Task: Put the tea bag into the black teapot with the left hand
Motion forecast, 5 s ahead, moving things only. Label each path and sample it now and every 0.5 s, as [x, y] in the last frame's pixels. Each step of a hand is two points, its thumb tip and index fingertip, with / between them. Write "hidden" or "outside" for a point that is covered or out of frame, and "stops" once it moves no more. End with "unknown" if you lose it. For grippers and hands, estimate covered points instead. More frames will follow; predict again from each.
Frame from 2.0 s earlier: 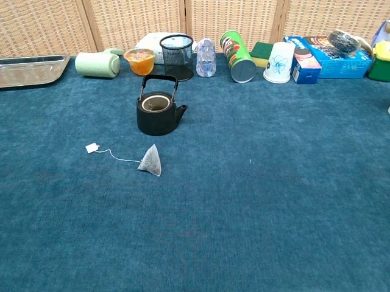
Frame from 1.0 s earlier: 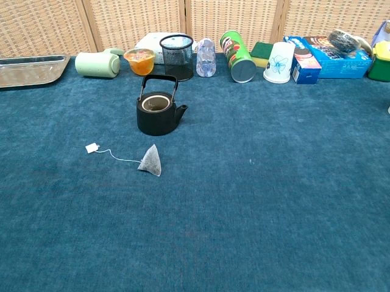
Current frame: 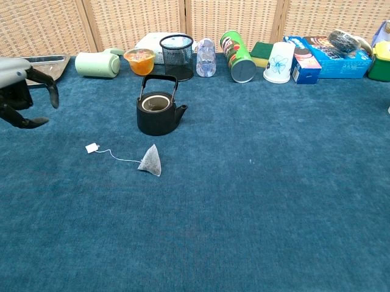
pyramid tea bag with string and tag: [151, 162] [151, 162] [151, 162] [151, 162] [151, 162] [151, 162] [151, 162] [151, 162] [148, 153] [158, 116] [129, 80]
left robot hand: [49, 120]/[56, 108] [70, 134]/[71, 127] [78, 143]/[80, 136] [87, 147]/[89, 141] [92, 148]/[93, 145] [95, 148]/[96, 147] [95, 148]/[96, 147] [94, 138]/[96, 137] [96, 78]/[98, 77] [106, 23]/[109, 22] [115, 0]/[117, 0]

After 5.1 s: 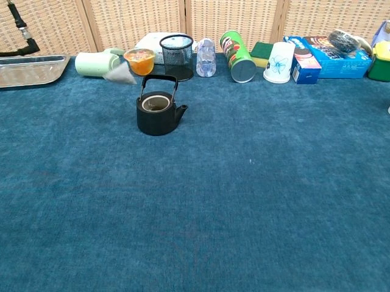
pyramid tea bag with string and tag: [121, 75] [141, 91] [149, 99] [148, 99] [148, 99] [148, 99] [148, 99] [148, 99] [150, 100] [152, 101] [153, 102]
left robot hand: [116, 0]/[118, 0] [128, 8]/[130, 7] [134, 20]/[136, 20] [137, 21]/[139, 20] [141, 24]/[143, 23] [133, 47]/[140, 31] [115, 64]/[130, 48] [112, 82]/[129, 75] [124, 100]/[139, 94] [135, 108]/[149, 103] [134, 95]/[148, 89]

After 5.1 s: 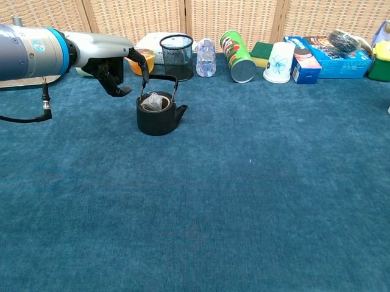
pyramid tea bag with string and tag: [153, 102] [153, 103] [154, 105] [156, 106] [157, 106] [157, 105] [157, 105] [157, 108] [156, 110] stops
left robot hand: [132, 89]/[146, 83] [138, 105]/[151, 100] [141, 108]/[153, 104] [143, 110]/[156, 105] [146, 110]/[158, 105] [148, 101]/[159, 95] [140, 98]/[153, 92] [143, 108]/[154, 102] [149, 113]/[161, 106] [124, 92]/[138, 82] [73, 71]/[89, 54]

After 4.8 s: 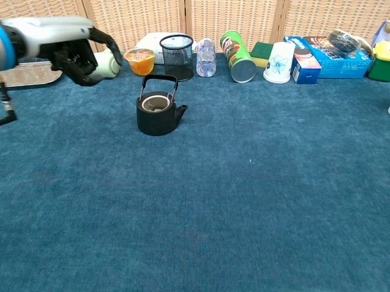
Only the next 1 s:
left robot hand: [104, 76]/[121, 65] [27, 63]/[43, 37] outside

